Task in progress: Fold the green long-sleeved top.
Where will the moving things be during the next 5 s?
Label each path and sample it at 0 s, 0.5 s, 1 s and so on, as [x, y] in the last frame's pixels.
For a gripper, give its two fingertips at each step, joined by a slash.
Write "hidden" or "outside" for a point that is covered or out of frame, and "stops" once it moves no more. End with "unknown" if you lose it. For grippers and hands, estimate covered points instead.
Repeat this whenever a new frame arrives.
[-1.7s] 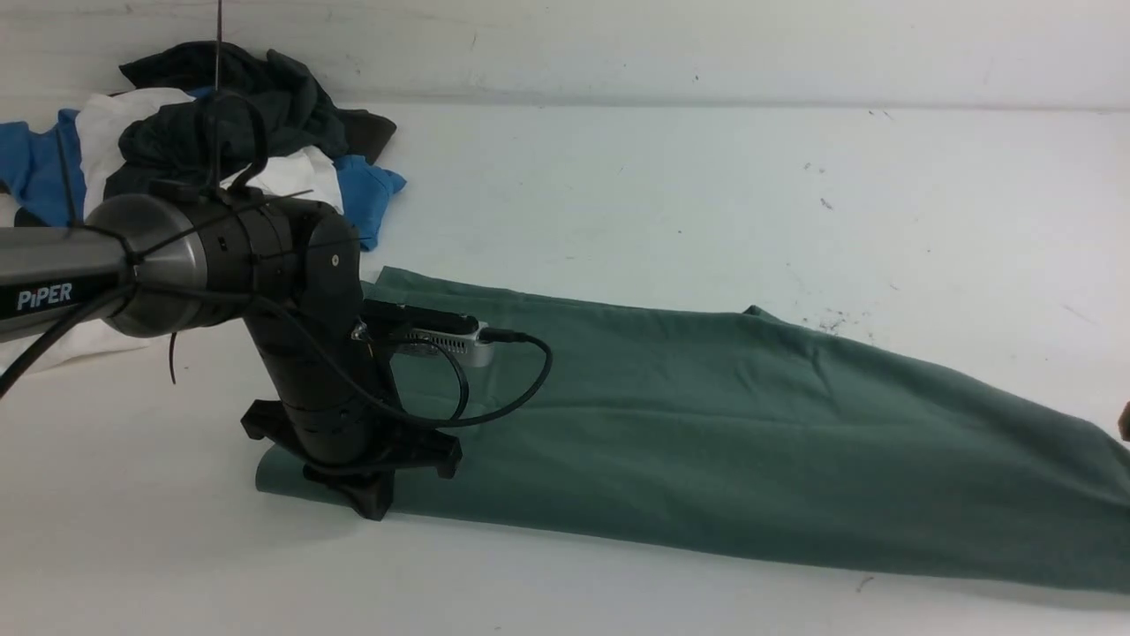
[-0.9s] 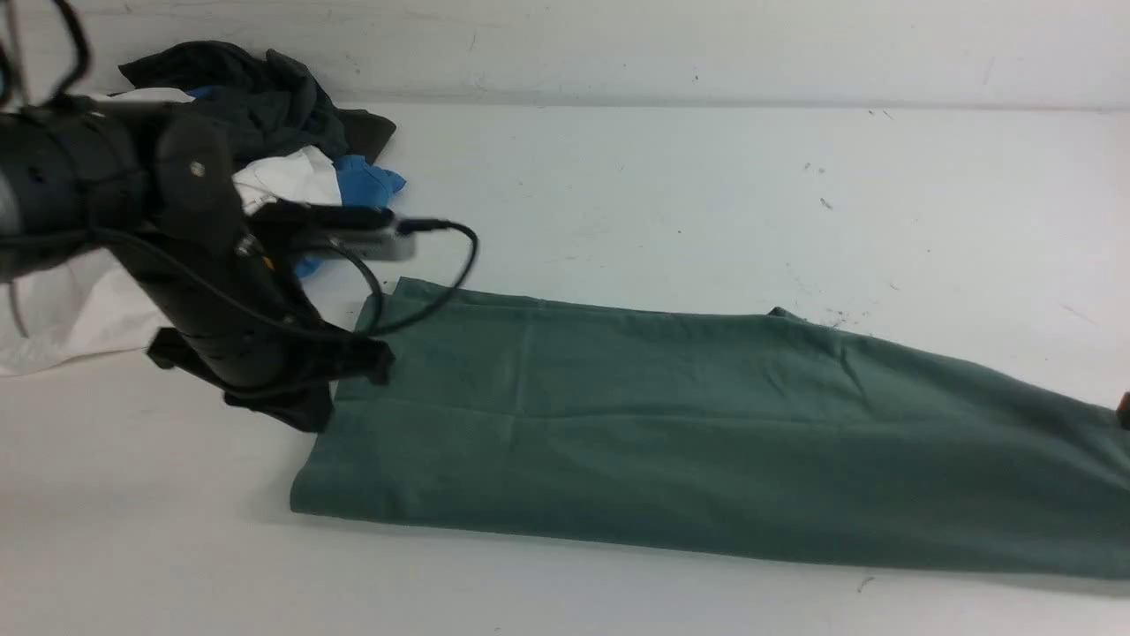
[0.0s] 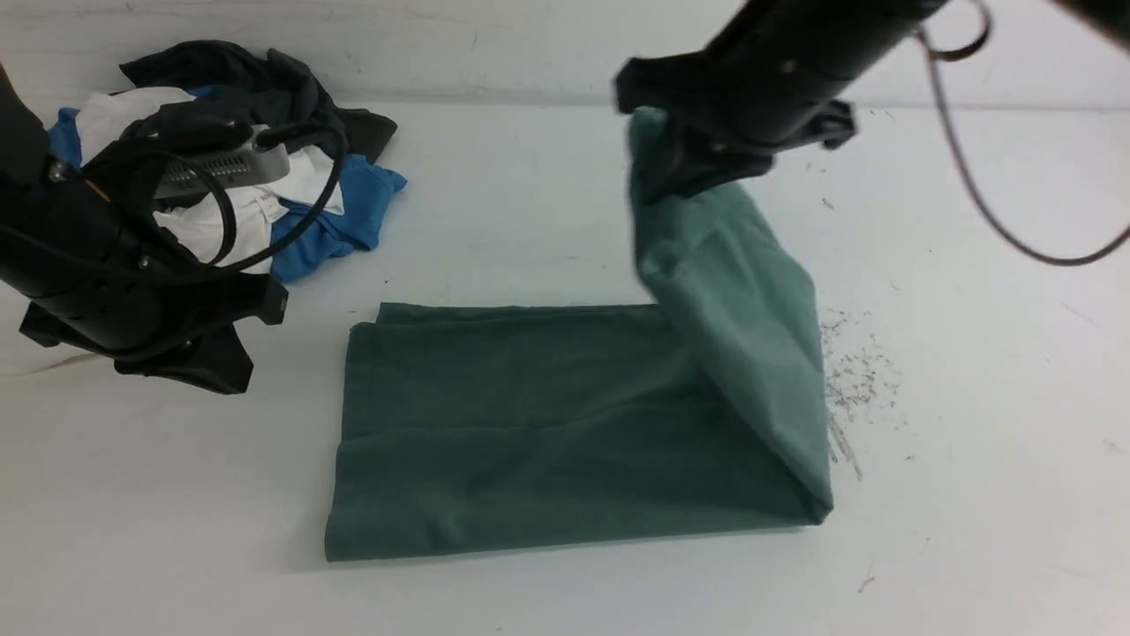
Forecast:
green long-sleeved top: [597, 403] [558, 418] [519, 434] [503, 440] [503, 440] [506, 438] [510, 437] [497, 431] [472, 421] stops
robot's left gripper: [245, 381]/[245, 381] [244, 387]/[244, 387] [240, 390]/[240, 390] [240, 377]/[240, 377] [279, 431]/[313, 426] [345, 443]/[361, 439] [339, 403]/[344, 403] [340, 349]/[344, 349] [312, 339]/[320, 339] [224, 345]/[280, 349] [296, 343]/[296, 343]
robot's right gripper: [644, 185]/[653, 186] [384, 372]/[393, 372] [301, 404]/[344, 407] [486, 249]/[525, 242] [592, 311]/[592, 311] [593, 308]/[593, 308] [591, 308]/[591, 308] [554, 387]/[554, 387] [563, 433]/[564, 433] [560, 439]/[560, 439] [571, 399]/[571, 399]

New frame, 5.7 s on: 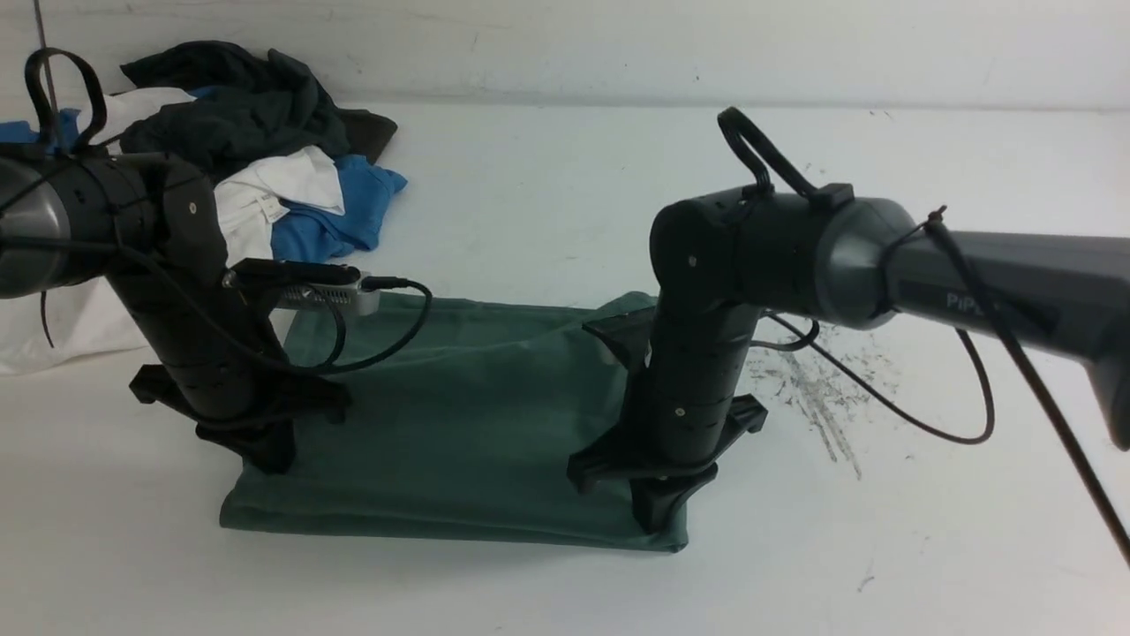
robot's left gripper: [289, 467]/[289, 467] [236, 358]/[236, 358] [185, 418]/[185, 418] [155, 437]/[155, 437] [66, 446]/[66, 446] outside outside outside outside outside [45, 622]/[45, 622]
robot's right gripper: [644, 523]/[644, 523] [705, 326]/[705, 326] [654, 337]/[654, 337] [668, 247]/[668, 247] [810, 211]/[810, 211] outside outside outside outside outside outside

